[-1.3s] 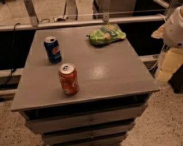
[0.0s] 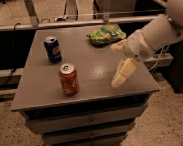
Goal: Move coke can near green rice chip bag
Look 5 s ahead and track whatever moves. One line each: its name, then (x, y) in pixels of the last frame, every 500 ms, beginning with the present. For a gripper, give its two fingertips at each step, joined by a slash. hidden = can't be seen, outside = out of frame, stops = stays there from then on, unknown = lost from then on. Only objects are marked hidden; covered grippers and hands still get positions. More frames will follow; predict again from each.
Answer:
red coke can: (69, 79) (69, 79) (69, 79) (69, 79) (68, 80) (73, 76) (85, 62) (85, 59) (86, 57) (103, 50) (112, 45)
robot gripper with yellow fingers: (114, 85)/(111, 47) (92, 88)/(90, 51) (77, 92)/(76, 55) (68, 95)/(69, 63) (62, 90)/(68, 72) (67, 81)/(72, 67) (79, 66)/(85, 53) (80, 63)/(85, 50) (81, 61)/(86, 48) (97, 54)/(104, 43) (106, 49)/(113, 39)

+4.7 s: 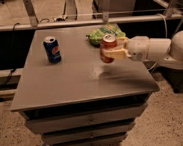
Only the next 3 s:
red coke can: (108, 48) (113, 44) (118, 40) (118, 38) (118, 37) (116, 37) (116, 37)
robot gripper with yellow fingers: (103, 52)/(110, 41) (108, 47)/(114, 38) (113, 42)/(119, 34) (113, 40)/(119, 33) (112, 39)/(118, 32) (110, 41)/(120, 31) (111, 47)/(129, 28)

